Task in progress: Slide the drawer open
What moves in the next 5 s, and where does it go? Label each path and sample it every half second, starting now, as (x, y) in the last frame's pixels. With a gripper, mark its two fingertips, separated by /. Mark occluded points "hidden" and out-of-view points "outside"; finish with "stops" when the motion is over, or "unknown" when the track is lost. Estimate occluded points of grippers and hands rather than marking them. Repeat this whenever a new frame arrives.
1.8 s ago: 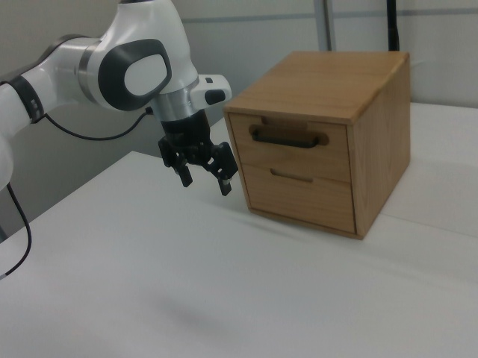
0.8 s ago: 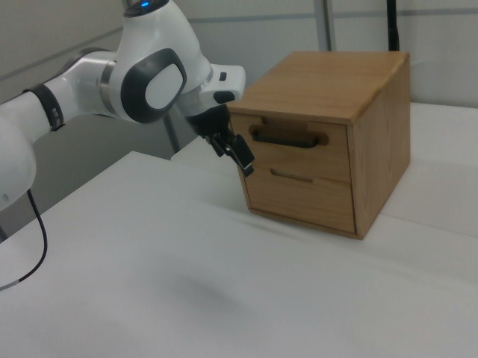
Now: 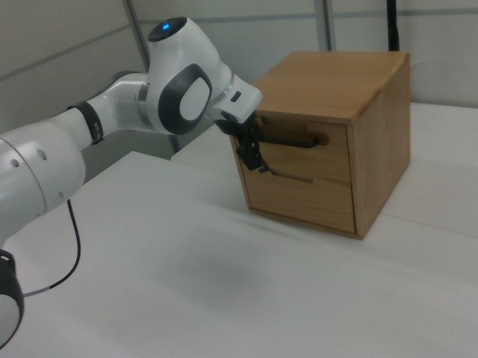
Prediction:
wooden drawer with black handle: (305, 128) (305, 128) (305, 128) (305, 128) (301, 133) (293, 142) (285, 152) (270, 170) (264, 176) (262, 179) (259, 182)
gripper: (269, 171)/(266, 140) (282, 156)/(284, 123) (280, 163)/(288, 132) (284, 166)/(291, 143) (288, 153)/(289, 149) (280, 163)/(282, 160) (261, 182)/(263, 179) (240, 203)/(242, 200) (224, 217)/(226, 213) (213, 225)/(221, 199) (218, 238)/(218, 205)

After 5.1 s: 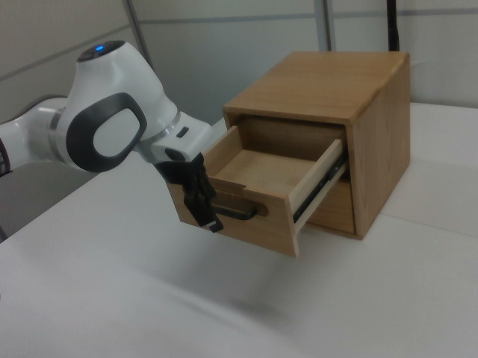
gripper: (222, 230)/(216, 199) (207, 233)/(185, 214) (204, 224)/(170, 214) (200, 224)/(165, 216) (200, 222)/(165, 214) (200, 221)/(165, 213) stops

